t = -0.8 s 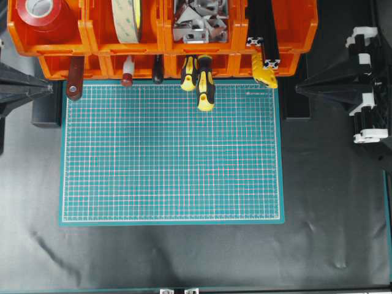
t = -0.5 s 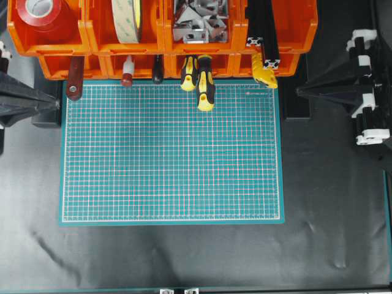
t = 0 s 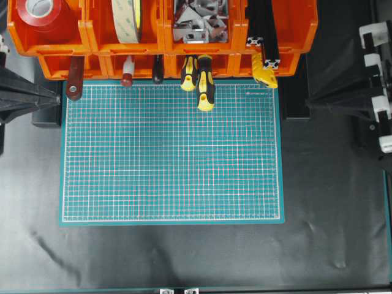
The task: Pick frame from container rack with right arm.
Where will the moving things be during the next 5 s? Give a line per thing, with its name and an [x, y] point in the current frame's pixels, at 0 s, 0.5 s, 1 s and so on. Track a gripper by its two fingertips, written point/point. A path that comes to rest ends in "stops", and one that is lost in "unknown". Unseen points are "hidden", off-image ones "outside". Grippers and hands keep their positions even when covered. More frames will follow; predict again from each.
black aluminium extrusion frame: [268, 29] [268, 29] [268, 29] [268, 29] [268, 29] [268, 29] [268, 29] [268, 29] [278, 41] [255, 102] [209, 189]
robot's left gripper: [54, 90]/[53, 95] [51, 91]/[50, 96] [52, 94]/[52, 99] [52, 94]/[51, 99] [53, 94]/[52, 99] [50, 94]/[49, 99] [50, 87]/[50, 91] [45, 83]/[44, 87] [41, 81]/[40, 86] [40, 82]/[40, 87] [32, 74]/[32, 79]
robot's right gripper: [313, 105]/[312, 97] [300, 112]/[299, 104] [289, 85]/[290, 79] [286, 93]/[289, 76] [270, 100]/[283, 63] [265, 81]/[276, 45] [259, 70]/[269, 33] [259, 60]/[263, 45] [268, 72]/[272, 58] [275, 137]/[282, 128] [223, 224]/[219, 219]

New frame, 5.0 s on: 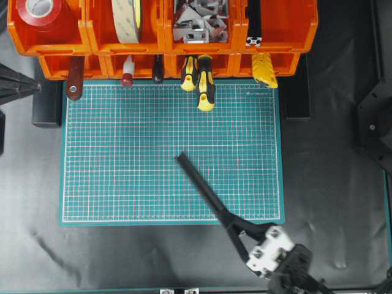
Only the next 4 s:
black aluminium extrusion frame: [206, 190] [176, 174] [175, 168] [176, 165] [180, 166] stops
robot's left gripper: [33, 75]/[32, 79] [34, 75]/[34, 79] [26, 70]/[26, 75] [26, 70]/[26, 75] [26, 70]/[26, 75] [28, 72]/[27, 77] [27, 78]/[26, 83] [28, 80]/[27, 85] [28, 87]/[28, 92]
robot's right gripper: [221, 225]/[217, 219] [190, 198]/[181, 192] [183, 185]/[174, 178] [191, 184]/[182, 175] [207, 199]/[185, 176] [224, 217]/[206, 185] [221, 217]/[214, 175] [248, 208]/[244, 162] [271, 199]/[264, 151]

